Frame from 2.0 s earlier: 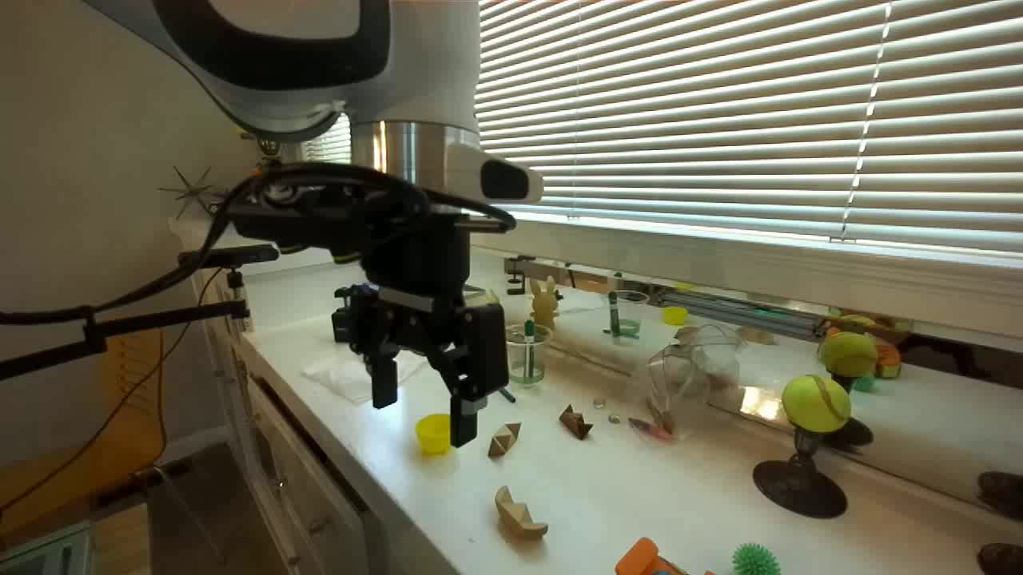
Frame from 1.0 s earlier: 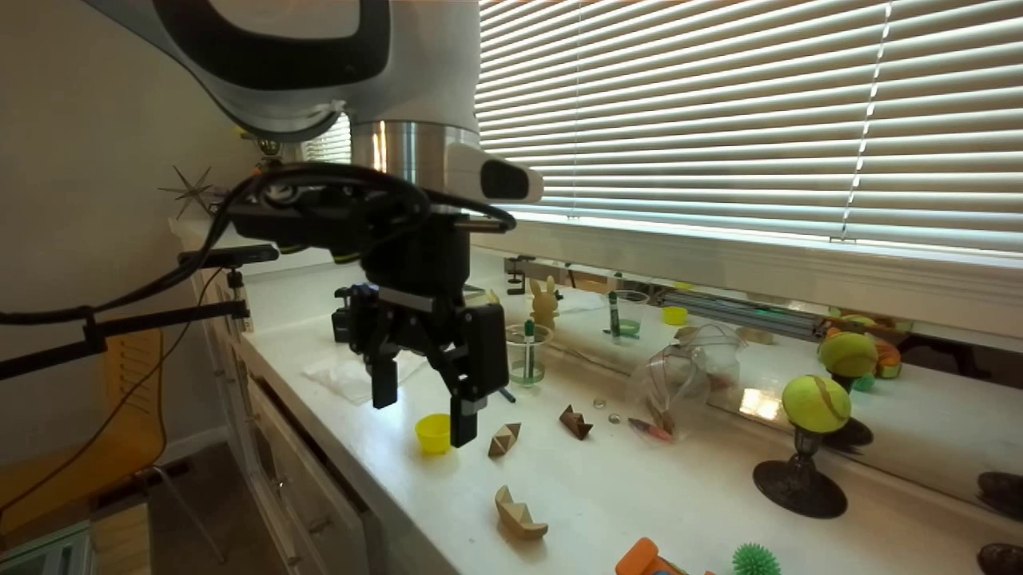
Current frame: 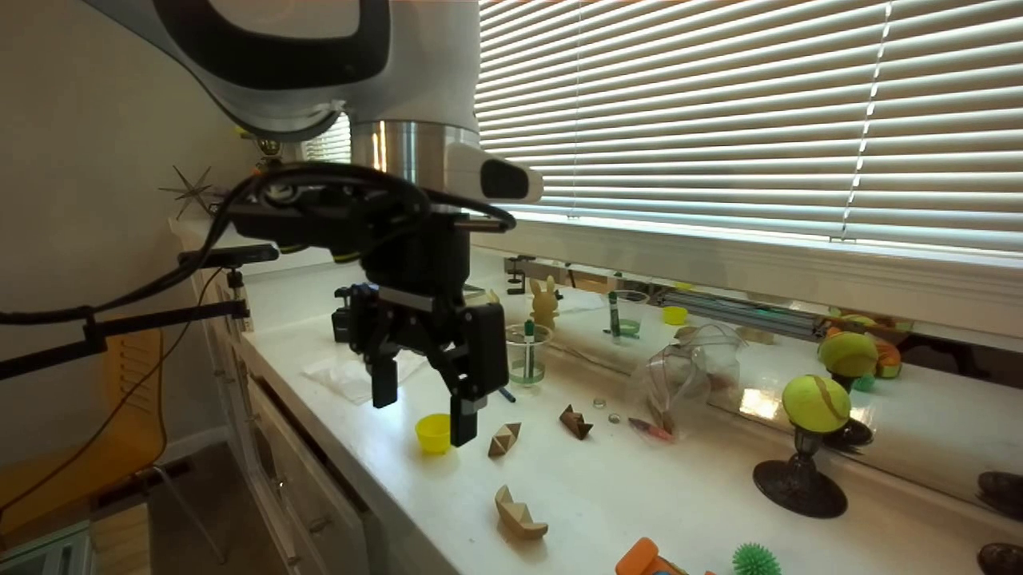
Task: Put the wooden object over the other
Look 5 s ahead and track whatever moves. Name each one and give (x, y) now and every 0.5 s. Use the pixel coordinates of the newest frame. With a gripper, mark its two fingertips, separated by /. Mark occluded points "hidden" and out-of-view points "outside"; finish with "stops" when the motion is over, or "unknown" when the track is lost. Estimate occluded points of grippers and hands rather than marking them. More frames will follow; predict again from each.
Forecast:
gripper: (461, 441)/(388, 408) (468, 419)/(406, 379) (495, 422)/(432, 385) (510, 456)/(448, 419) (511, 476)/(450, 439) (510, 481)/(449, 444) (519, 494)/(458, 456) (515, 519)/(454, 477) (509, 519)/(457, 476) (528, 513)/(477, 473) (528, 538)/(479, 493)

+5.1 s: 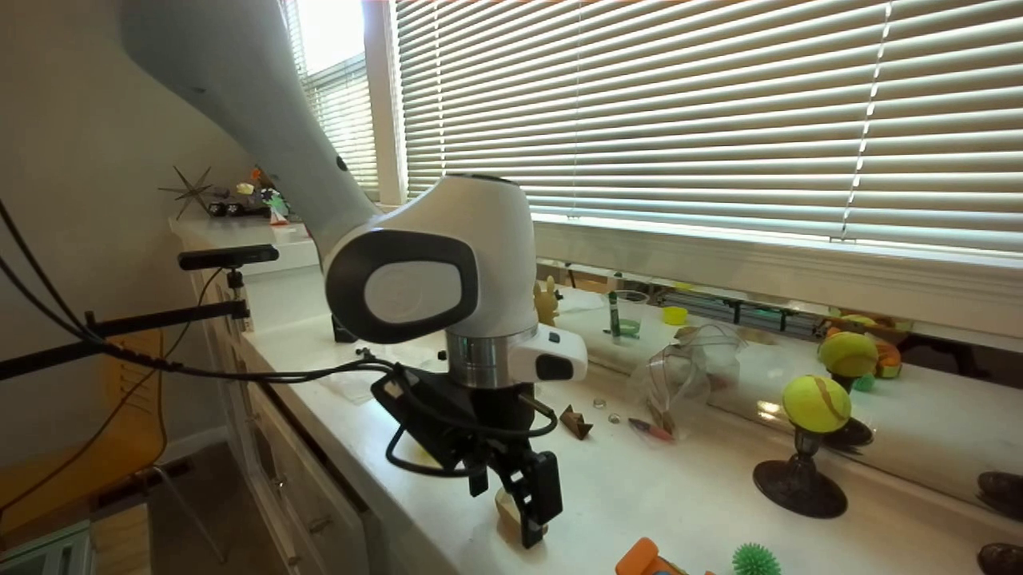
curved light wooden piece: (518, 516) (518, 516) (518, 516) (518, 516) (521, 496) (518, 456) (509, 410) (502, 409) (499, 417) (498, 423) (497, 427)
gripper: (529, 541)/(480, 495) (535, 540)/(489, 492) (536, 537)/(490, 490) (539, 545)/(498, 502) (544, 540)/(505, 500) (543, 454)/(501, 429) (536, 412)/(492, 397) (525, 416)/(480, 407) (521, 431)/(475, 423) stops

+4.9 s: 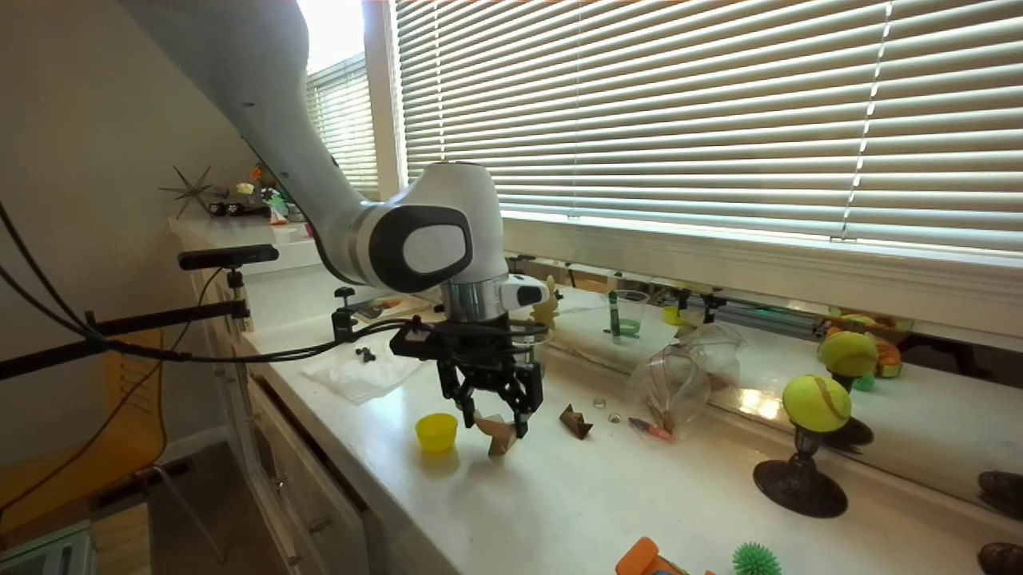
gripper: (519, 435)/(474, 427) (521, 435)/(476, 426) (526, 432)/(473, 422) (531, 422)/(476, 413) (495, 372)/(436, 358) (470, 331)/(420, 314) (457, 327)/(411, 309) stops

